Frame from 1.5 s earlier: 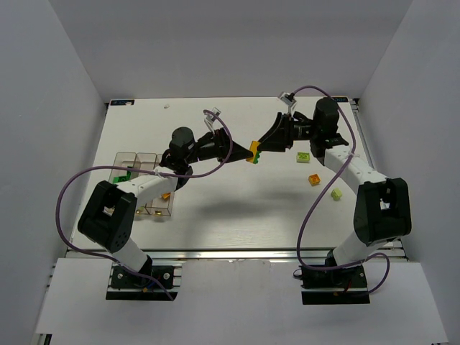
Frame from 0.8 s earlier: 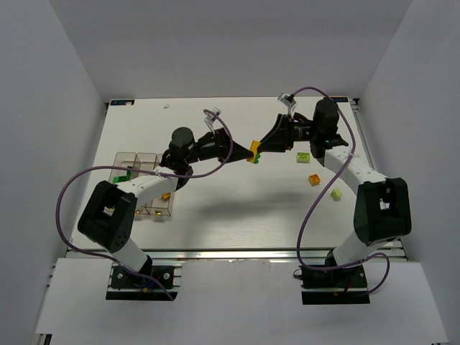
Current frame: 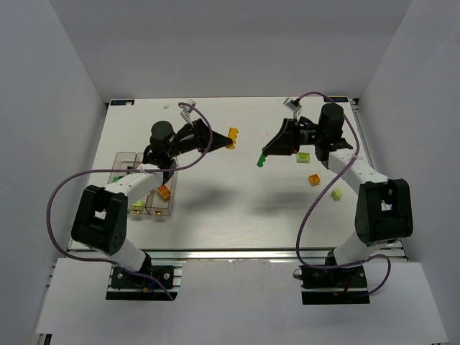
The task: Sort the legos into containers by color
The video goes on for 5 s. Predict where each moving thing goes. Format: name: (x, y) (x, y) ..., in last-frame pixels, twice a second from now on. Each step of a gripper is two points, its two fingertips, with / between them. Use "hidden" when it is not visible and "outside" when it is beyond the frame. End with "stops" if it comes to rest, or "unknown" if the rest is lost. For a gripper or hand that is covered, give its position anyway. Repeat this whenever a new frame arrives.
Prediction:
long yellow-orange lego brick: (232, 138) (196, 156) (159, 173) (159, 174) (163, 172) (166, 171) hidden hidden hidden (166, 171) (166, 171)
thin dark green lego: (262, 160) (257, 166) (253, 173) (228, 171) (197, 169) (159, 167) hidden hidden (125, 182) (127, 186) hidden
robot's left gripper: (230, 141)/(233, 141) (213, 145)/(217, 145) (153, 174)/(161, 171) (144, 177)/(162, 171) (135, 161)/(146, 155) (112, 145)/(133, 128) (106, 158)/(125, 140) (110, 162)/(129, 144) (110, 164)/(128, 146) (122, 157)/(135, 144) (171, 150)/(171, 150)
robot's right gripper: (262, 152)/(261, 150) (259, 153)/(260, 150) (251, 166)/(253, 162) (245, 169)/(247, 164) (220, 169)/(222, 163) (156, 161)/(158, 156) (119, 177)/(122, 170) (113, 180)/(117, 172) (115, 192)/(123, 173) (142, 170)/(147, 155) (262, 121)/(262, 121)

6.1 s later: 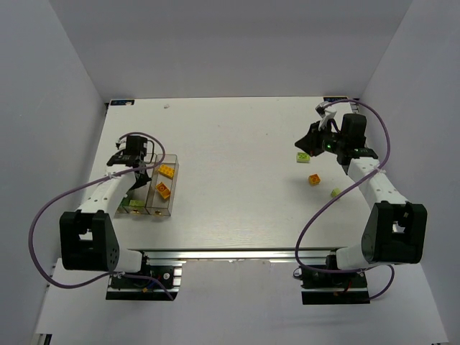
rectangular lime lego brick: (303, 157) (303, 157) (303, 157) (303, 157) (303, 157) (303, 157) (303, 157) (303, 157) (296, 158) (251, 166) (238, 170)
robot's left gripper: (136, 186)/(136, 186) (131, 186)/(134, 185) (116, 186)/(127, 183) (125, 177)/(125, 177) (160, 162)/(173, 155) (168, 160)/(179, 153) (166, 158)/(177, 151) (165, 159)/(177, 151) (178, 158)/(186, 150) (211, 169)/(219, 162) (226, 172)/(233, 166)
robot's right gripper: (296, 143)/(296, 143) (295, 148)/(295, 148) (295, 148)/(295, 148) (295, 148)/(295, 148) (293, 156)/(310, 152) (299, 156)/(309, 141) (299, 163)/(300, 147) (301, 165)/(302, 151) (296, 165)/(297, 159) (247, 175)/(247, 168) (235, 175)/(236, 168)

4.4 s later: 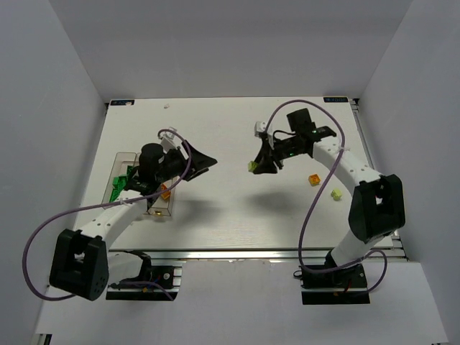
rectangular lime lego brick: (253, 166) (240, 169) hidden (221, 166) (199, 171) (176, 180) (152, 190) (142, 194) stops
small lime lego brick: (336, 194) (336, 194) (336, 194) (336, 194) (336, 194) (336, 194) (336, 194) (336, 194) (336, 194) (334, 189) (281, 168)
robot's left gripper: (208, 167)/(216, 160) (224, 171)/(232, 165) (232, 174)/(237, 170) (229, 168)/(233, 166) (157, 171)/(163, 168) (136, 180)/(143, 178) (128, 181)/(147, 176) (140, 168)/(159, 159) (147, 162)/(165, 152) (147, 161)/(165, 150) (145, 154)/(162, 143)
robot's right gripper: (253, 171)/(253, 164) (236, 175)/(237, 168) (231, 177)/(231, 170) (233, 181)/(236, 160) (262, 168)/(263, 164) (274, 166)/(280, 157) (293, 162)/(309, 150) (315, 175)/(330, 167) (331, 193)/(342, 187) (330, 192)/(334, 190) (272, 168)/(274, 163)

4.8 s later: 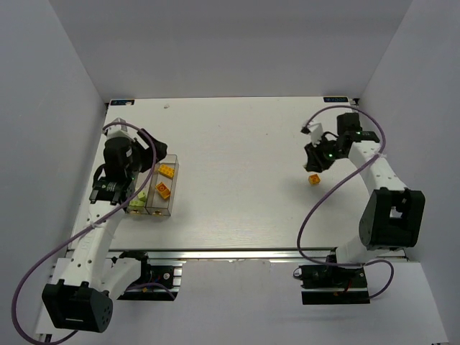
small lime lego brick: (308, 167) (220, 170) (142, 172) (144, 191) stops
small square orange lego brick: (314, 180) (314, 180) (314, 180) (314, 180) (314, 180) (314, 180) (314, 180) (307, 177) (285, 169) (264, 161) (202, 161)
robot's left gripper: (147, 155)/(164, 144) (132, 157)/(150, 144) (113, 158)/(131, 142) (114, 159)/(135, 144) (127, 146)/(132, 143) (160, 153)/(171, 148) (162, 155)/(176, 146) (160, 158)/(174, 148) (157, 160)/(173, 148) (154, 158)/(170, 146) (142, 166)/(160, 153)
robot's right gripper: (306, 169)/(309, 165) (205, 167)/(204, 161) (140, 177)/(141, 171) (126, 187)/(130, 173) (162, 162)/(162, 162) (258, 145)/(265, 138) (305, 174)/(320, 166) (310, 184)/(321, 178) (313, 184)/(319, 181) (283, 166)/(287, 161) (200, 167)/(200, 160)

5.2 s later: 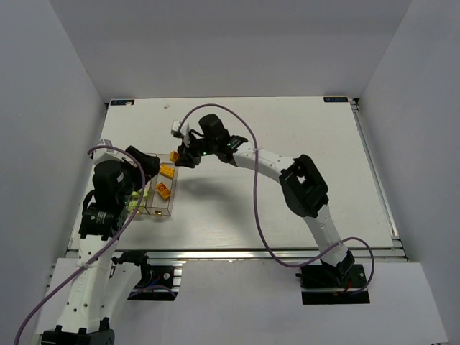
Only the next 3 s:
small square orange lego brick: (174, 157) (163, 172) (164, 178) stops
robot's left gripper: (139, 172)/(156, 158) (136, 172)/(155, 159) (142, 167)/(162, 156) (162, 158)/(179, 149) (185, 156)/(202, 149) (188, 154)/(205, 147) (187, 150)/(205, 144)
robot's right gripper: (175, 164)/(176, 157) (159, 176)/(163, 164) (181, 158)/(190, 140) (263, 128)/(280, 116) (297, 144)/(318, 140) (302, 147)/(324, 144) (303, 151)/(326, 147)

